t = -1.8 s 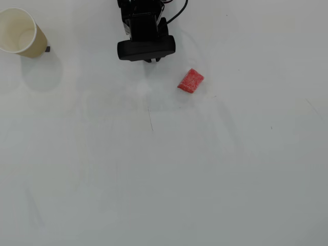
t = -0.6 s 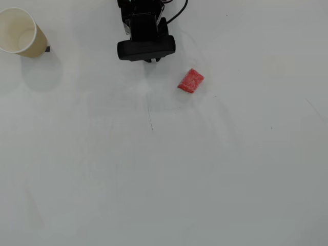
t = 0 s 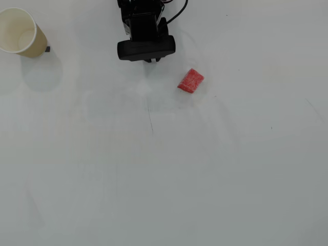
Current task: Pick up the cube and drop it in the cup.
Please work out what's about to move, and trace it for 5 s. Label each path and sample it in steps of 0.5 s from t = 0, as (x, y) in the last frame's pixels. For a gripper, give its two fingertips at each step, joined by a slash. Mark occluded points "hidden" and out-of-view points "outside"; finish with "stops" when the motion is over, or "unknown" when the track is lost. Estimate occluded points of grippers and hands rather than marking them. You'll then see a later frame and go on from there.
gripper: (156, 61)/(153, 62) (157, 63)/(155, 63) (159, 73)/(157, 73) (168, 70)/(166, 71) (176, 67)/(174, 68) (183, 65)/(181, 66) (190, 74)/(181, 79) (191, 74)/(156, 92) (192, 69)/(153, 93) (192, 68)/(154, 91) (197, 72)/(159, 97)

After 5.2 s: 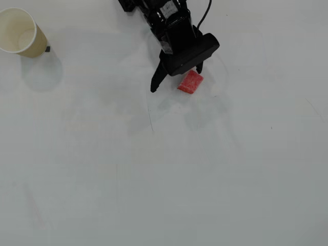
gripper: (199, 74)/(160, 99) (196, 74)/(158, 98) (200, 81)/(162, 105) (201, 83)/(163, 107) (202, 84)/(168, 106) (198, 86)/(177, 98) (197, 86)/(181, 96) (197, 86)/(180, 96) (201, 89)/(179, 101) (203, 90)/(181, 103) (201, 88)/(186, 97)

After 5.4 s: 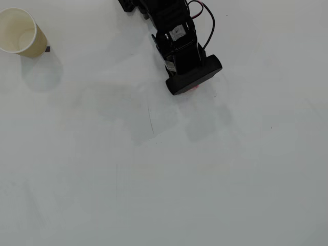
red cube: (188, 82) (165, 86) (142, 91) (120, 95) (87, 83) (60, 68) (33, 53) (17, 39) (7, 30) (7, 28) (16, 29)
gripper: (198, 87)/(184, 96) (194, 96)/(179, 103) (171, 106)/(155, 110) (127, 109)/(110, 107) (90, 100)/(74, 93) (62, 84)/(47, 74) (31, 71)/(18, 57) (11, 57)/outside outside (1, 42)/outside (18, 41)/(9, 27)

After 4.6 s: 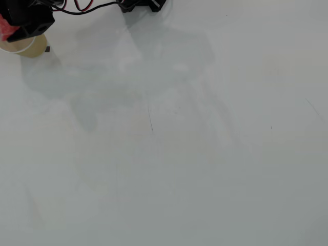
red cube: (7, 28) (18, 30) (13, 29) (8, 27) (11, 27) (19, 33) (23, 36) stops
gripper: (2, 42)/outside (15, 42)/(6, 28) (11, 43)/(2, 29) (4, 39)/outside (9, 40)/(0, 26) (9, 40)/outside (9, 40)/outside (9, 40)/(3, 30) (14, 47)/(14, 47) (28, 78)/(28, 78) (88, 103)/(88, 103)

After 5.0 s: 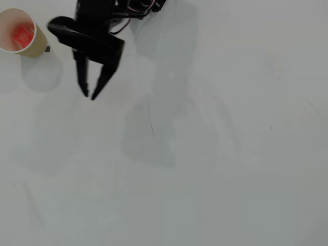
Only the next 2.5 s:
gripper: (88, 103)/(88, 103) (133, 94)/(133, 94) (148, 80)/(148, 80) (151, 65)/(151, 65) (154, 61)/(154, 61) (154, 63)/(154, 63)

